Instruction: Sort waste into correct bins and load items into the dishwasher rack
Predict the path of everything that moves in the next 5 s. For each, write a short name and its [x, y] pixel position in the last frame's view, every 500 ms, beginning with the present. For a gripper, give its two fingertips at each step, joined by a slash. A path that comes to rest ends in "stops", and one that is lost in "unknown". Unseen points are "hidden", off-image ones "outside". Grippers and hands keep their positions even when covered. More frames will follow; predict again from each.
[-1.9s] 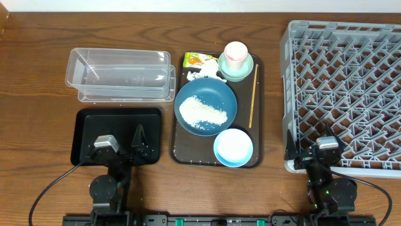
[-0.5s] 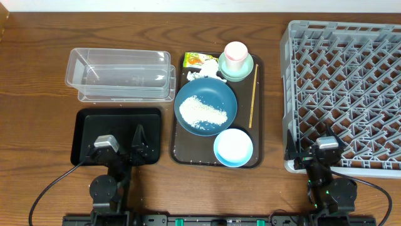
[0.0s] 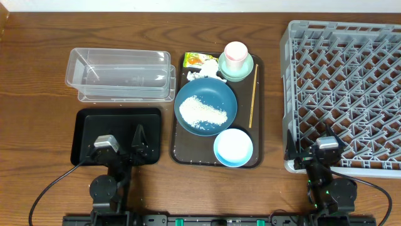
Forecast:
robot's left gripper: [113, 130]/[141, 126] [113, 130]/[141, 126] [114, 130]/[141, 126] [145, 129]/[155, 129] [141, 131]/[160, 122] [169, 106]/[195, 103] [201, 90]/[233, 93] [217, 97]/[246, 107] [224, 99]/[250, 109] [225, 102]/[247, 110] [228, 106]/[243, 110]

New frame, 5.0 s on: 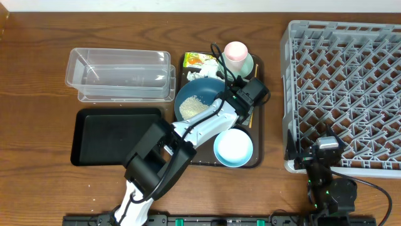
dark blue plate: [206, 107] [208, 105] [209, 101] [209, 98] [193, 95] [159, 97] [138, 109] [132, 116] [131, 118] [131, 121] [130, 123]
pile of white rice: [201, 112] [203, 111] [203, 108] [204, 105] [186, 104] [152, 108] [135, 129] [130, 131] [127, 133] [123, 136] [121, 139]
robot's left gripper: [228, 106]/[243, 110] [239, 110]/[244, 112] [240, 110]/[241, 110] [242, 102]/[243, 102] [234, 97]/[235, 98] [197, 93]/[197, 93] [164, 91]/[164, 91] [152, 89]/[153, 89] [141, 94]/[142, 93] [129, 96]/[130, 95] [122, 100]/[122, 99]

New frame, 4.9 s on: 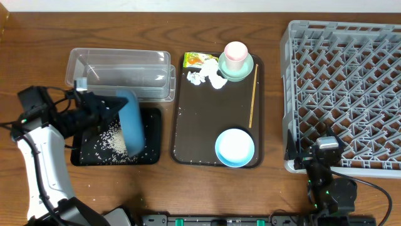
dark blue plate: [130, 123] [127, 121] [122, 119] [119, 121] [123, 127] [145, 121] [193, 104] [207, 100] [205, 104] stops
robot's left gripper: [125, 101]/[125, 100] [119, 100]/[118, 100] [111, 102]/[110, 101] [105, 102]/[105, 101] [109, 109]/[109, 108] [141, 104]/[141, 104] [220, 105]/[220, 105] [234, 98]/[235, 98] [232, 104]/[233, 104] [232, 107]/[242, 109] [205, 73]/[223, 73]

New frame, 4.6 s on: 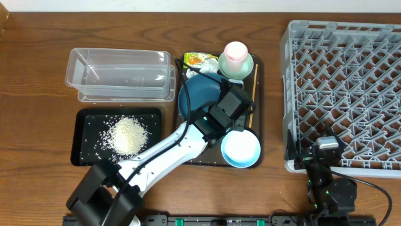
dark blue plate: [209, 102] [208, 103] [208, 104] [207, 105] [207, 107] [207, 108] [207, 109] [207, 109] [207, 109] [207, 109] [206, 116]
robot's left gripper: [231, 107]/[243, 109] [195, 62]/[213, 60] [201, 79]/[204, 78] [212, 116]/[213, 116] [211, 128]/[212, 128] [213, 131]/[213, 131] [204, 93]/[213, 92] [177, 53]/[196, 50] [191, 58]/[209, 59] [189, 66]/[206, 68] [192, 76]/[208, 79]

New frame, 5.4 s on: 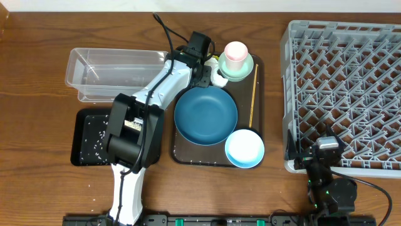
large crumpled white napkin: [214, 73] [214, 73] [214, 73] [214, 73] [214, 73] [214, 73] [214, 73] [215, 74] [213, 71] [185, 61] [141, 67]
robot's left gripper: [195, 76]/[202, 78] [197, 69]/[198, 69] [177, 39]/[178, 39] [112, 41]/[125, 35] [125, 48]/[139, 41] [189, 52]/[203, 51] [199, 65]/[211, 64] [205, 72]/[218, 72] [212, 73]/[212, 73] [181, 36]/[181, 36] [113, 51]/[131, 42]

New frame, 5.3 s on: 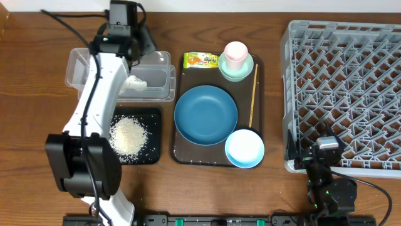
yellow-green snack wrapper: [200, 60] [200, 60] [200, 60] [200, 60] hidden hidden [204, 71] stops
robot's left gripper: [134, 46]/[152, 38] [186, 29]/[205, 26] [189, 43]/[207, 37] [192, 55]/[212, 52] [192, 64]/[212, 65] [194, 68]/[208, 69] [203, 69]/[203, 69] [195, 49]/[211, 49] [193, 69]/[216, 70] [193, 80]/[216, 81] [192, 83]/[216, 84]

